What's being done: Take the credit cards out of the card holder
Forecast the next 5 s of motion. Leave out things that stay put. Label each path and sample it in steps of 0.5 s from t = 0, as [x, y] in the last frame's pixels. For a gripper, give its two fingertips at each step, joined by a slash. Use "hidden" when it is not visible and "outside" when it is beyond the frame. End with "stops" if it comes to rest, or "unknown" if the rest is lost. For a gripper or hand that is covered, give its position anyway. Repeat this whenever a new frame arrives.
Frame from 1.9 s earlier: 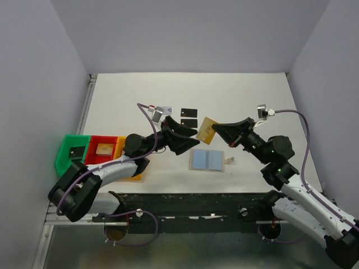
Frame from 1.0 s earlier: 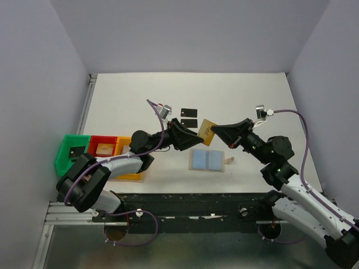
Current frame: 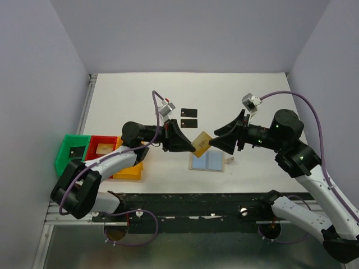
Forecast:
gold credit card: [202, 144] [202, 151] [201, 157] [204, 153] [211, 134] [214, 111] [211, 114] [210, 113] [211, 114] stops
robot's left gripper: [196, 148]/[196, 148] [195, 155]/[195, 155] [194, 159]/[194, 159] [195, 159]/[195, 159] [170, 127]/[181, 138] [162, 136]/[175, 143] [162, 137]/[176, 143] [164, 136]/[178, 142] [165, 137]/[178, 143] [165, 138]/[179, 143] [161, 136]/[175, 141]
robot's right gripper: [209, 141]/[214, 132] [209, 152]/[212, 145] [207, 151]/[209, 147] [207, 151]/[207, 151] [218, 130]/[218, 130] [218, 106]/[218, 106] [215, 108]/[215, 108] [215, 107]/[215, 107] [215, 109]/[215, 109] [218, 109]/[219, 109] [229, 108]/[232, 110]

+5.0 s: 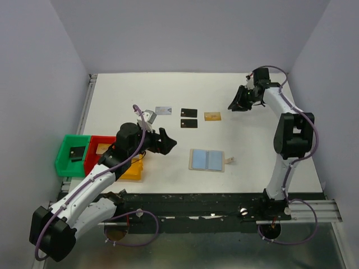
robot's left gripper: [162, 136]/[176, 141] [150, 140]/[167, 141] [166, 145]/[182, 147] [174, 148]/[190, 150] [188, 151]/[200, 155] [200, 151]/[210, 155] [202, 155]/[212, 159] [204, 155]/[214, 160] [205, 156]/[214, 160] [200, 154]/[211, 158] [198, 153]/[210, 158]
robot's right gripper: [228, 109]/[231, 110] [226, 124]/[236, 125] [225, 155]/[239, 157] [225, 160]/[230, 161] [225, 160]/[225, 160] [220, 157]/[220, 157] stops

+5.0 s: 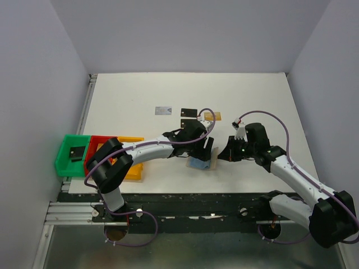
robot's left gripper: [198, 153]/[210, 158] [196, 152]/[210, 159] [193, 150]/[208, 158] [195, 149]/[210, 158] [197, 150]/[212, 159] [200, 153]/[214, 163] [202, 154]/[216, 163] [201, 154]/[215, 164] [196, 149]/[211, 158] [186, 147]/[202, 155] [176, 149]/[191, 154]
robot's right gripper: [219, 157]/[219, 157] [219, 157]/[219, 157] [220, 157]/[220, 157] [222, 157]/[222, 157] [222, 157]/[222, 157] [222, 157]/[222, 157] [222, 157]/[222, 157] [222, 157]/[222, 157] [222, 158]/[222, 158] [223, 159]/[223, 159] [223, 153]/[233, 153]

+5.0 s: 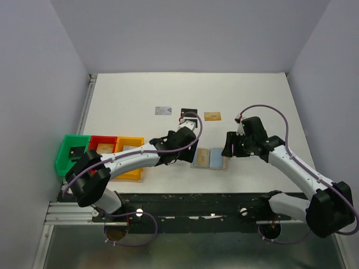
robot's left gripper: [176, 150]/[191, 154] [194, 141]/[194, 141] [202, 150]/[202, 150] [197, 154]/[197, 154] [196, 155]/[196, 155] [195, 154]/[195, 154] [194, 151]/[194, 151] [197, 153]/[197, 153] stops
robot's right gripper: [223, 153]/[233, 153] [215, 142]/[222, 143] [207, 152]/[209, 153] [205, 155]/[210, 158] [206, 156]/[209, 158] [207, 158]/[207, 158] [207, 158]/[207, 158] [208, 159]/[208, 159] [206, 158]/[208, 159] [205, 157]/[206, 159] [202, 158]/[204, 159]

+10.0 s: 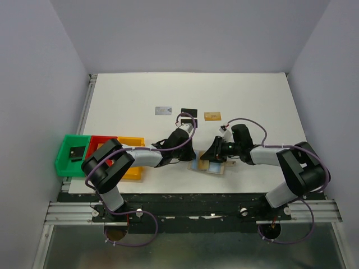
gold credit card: [204, 160] [205, 160] [208, 157] [213, 158] [222, 154] [223, 155] [219, 168] [218, 168] [218, 169] [217, 138] [213, 128]
robot's left gripper: [196, 156]/[196, 156] [195, 156]/[195, 156] [195, 156]/[195, 156] [196, 156]/[196, 156] [193, 153]/[201, 154] [190, 134]/[201, 142] [204, 152]/[202, 162] [209, 161]/[207, 166] [210, 167]/[210, 167] [211, 139]/[211, 139] [210, 129]/[210, 129]
robot's right gripper: [201, 158]/[203, 160] [203, 157]/[205, 158] [207, 156]/[207, 156] [212, 157]/[212, 157] [223, 149]/[223, 149] [222, 153]/[222, 153] [217, 167]/[217, 167] [216, 169]/[216, 169] [215, 169]/[215, 168] [233, 144]/[245, 140] [237, 144]/[250, 142]

